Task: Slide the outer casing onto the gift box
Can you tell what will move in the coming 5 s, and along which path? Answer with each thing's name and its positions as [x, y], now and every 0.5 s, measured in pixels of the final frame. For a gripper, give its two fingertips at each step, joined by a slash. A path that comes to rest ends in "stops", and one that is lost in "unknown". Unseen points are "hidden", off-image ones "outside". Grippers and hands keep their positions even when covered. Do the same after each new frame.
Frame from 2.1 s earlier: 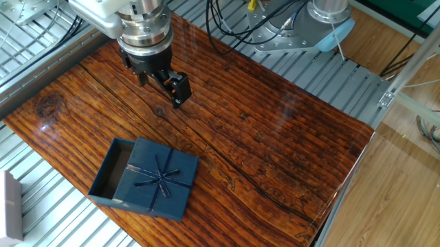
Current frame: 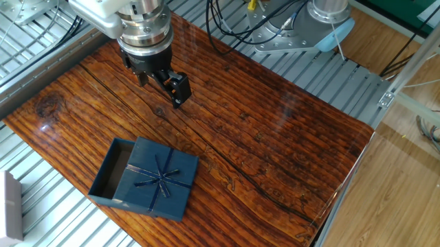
gripper: [176, 103]/[146, 83] [176, 103]/[146, 83] [176, 103]/[146, 83] [159, 102]/[158, 102] [151, 116]/[151, 115] [163, 116]/[163, 116] [179, 118]/[179, 118] [180, 118]/[180, 118] [188, 123]/[188, 123] [193, 129]/[192, 129] [194, 129]/[194, 129]

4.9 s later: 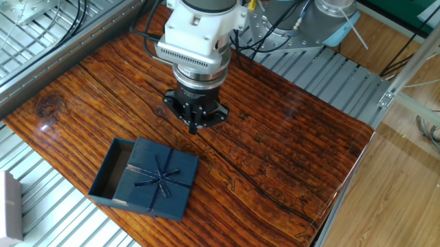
gripper: [194, 129]/[194, 129] [198, 129]/[198, 129] [208, 133]/[205, 132] [216, 148]/[214, 148] [211, 159]/[208, 159] [206, 167]/[205, 167] [202, 174]/[202, 173] [199, 177]/[199, 177] [198, 179]/[197, 179] [204, 176]/[203, 176] [205, 177]/[204, 177]

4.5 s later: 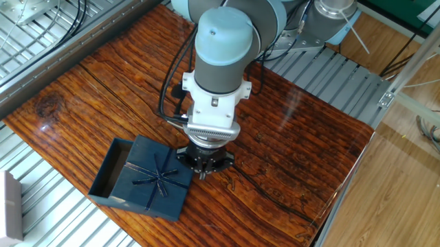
blue gift box lid with ribbon bow: [155, 178] [155, 178] [155, 178] [155, 178] [150, 177] [147, 176] [143, 175] [136, 174] [130, 173] [124, 171] [124, 169]
blue gift box base: [135, 178] [135, 178] [135, 178] [135, 178] [135, 178] [135, 178] [135, 178] [134, 178] [132, 177] [126, 175] [125, 174]
gripper: [204, 176]/[203, 176] [205, 177]/[204, 177] [204, 180]/[204, 180] [198, 181]/[197, 181] [191, 179]/[191, 179] [189, 177]/[188, 177] [185, 174]/[185, 174] [179, 170]/[178, 170] [173, 167]/[173, 166] [168, 162]/[168, 162] [166, 155]/[166, 155]

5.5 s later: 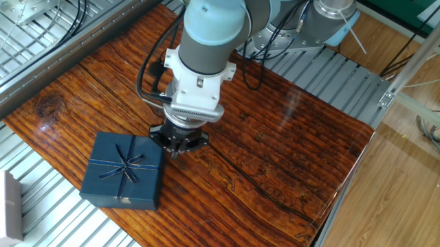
gripper: [174, 155]/[174, 155] [178, 163]/[178, 163] [176, 168]/[176, 168] [170, 171]/[170, 171] [160, 173]/[160, 172] [156, 171]/[156, 171] [179, 175]/[178, 175] [180, 171]/[180, 171] [157, 166]/[157, 165] [139, 170]/[139, 170] [138, 170]/[138, 170]

